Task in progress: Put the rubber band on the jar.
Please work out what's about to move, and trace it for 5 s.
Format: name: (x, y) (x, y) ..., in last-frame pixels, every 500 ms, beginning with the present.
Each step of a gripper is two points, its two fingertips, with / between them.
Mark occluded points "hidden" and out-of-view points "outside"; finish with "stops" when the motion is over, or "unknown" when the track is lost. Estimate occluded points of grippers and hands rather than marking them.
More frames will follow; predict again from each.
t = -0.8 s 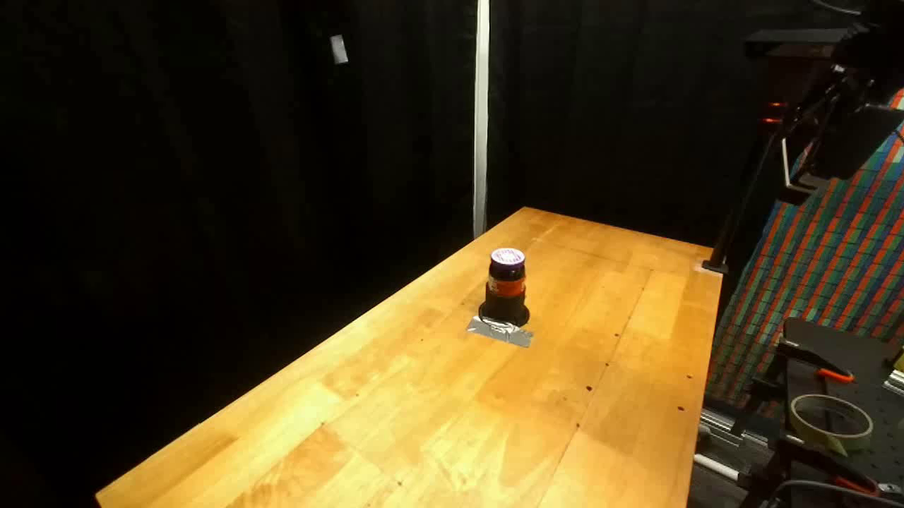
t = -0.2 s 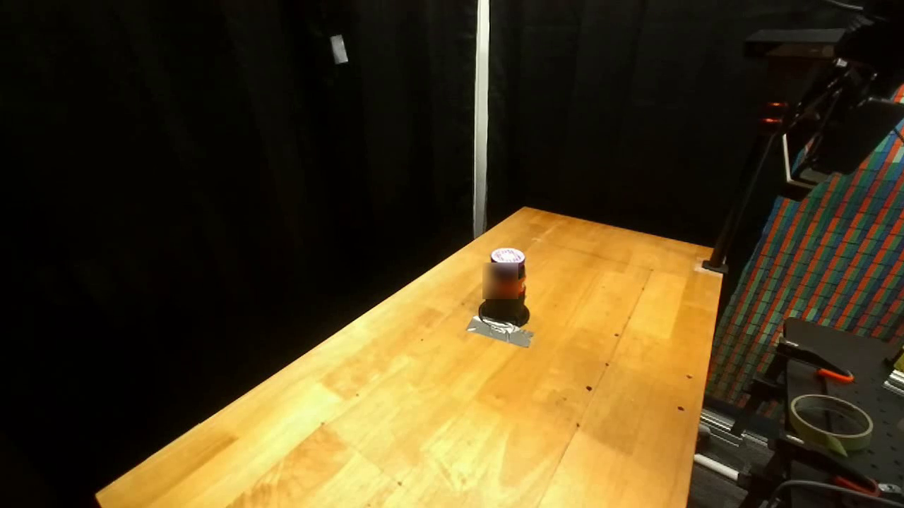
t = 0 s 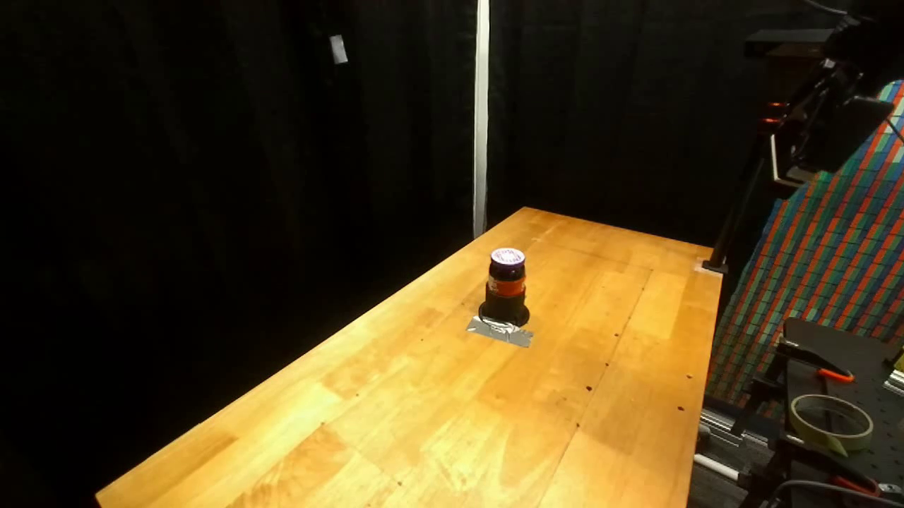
thin rubber band: (774, 158) (661, 178) (558, 223) (506, 242) (495, 250) (498, 260) (503, 270) (507, 279) (511, 271) stops
gripper: (767, 156)/(772, 192) (665, 181)/(659, 201) (566, 212)/(546, 233) (517, 231)/(493, 254) (506, 239)/(483, 261) (504, 246)/(482, 268) (511, 256)/(490, 279) (518, 264)/(498, 285) (527, 260)/(506, 276) (549, 262)/(529, 274) (552, 277)/(532, 291)

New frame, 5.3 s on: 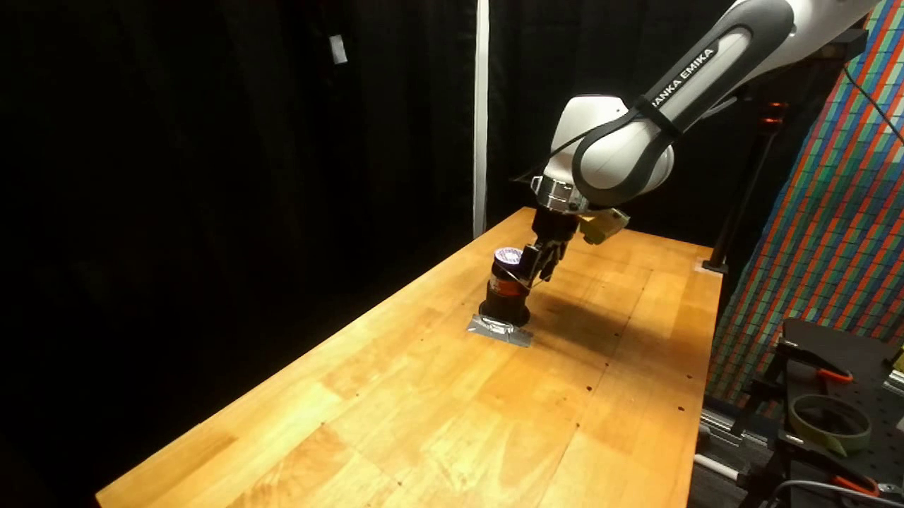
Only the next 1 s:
gripper: (544, 280)/(525, 294) (548, 285)/(530, 298) (546, 277)/(539, 281)

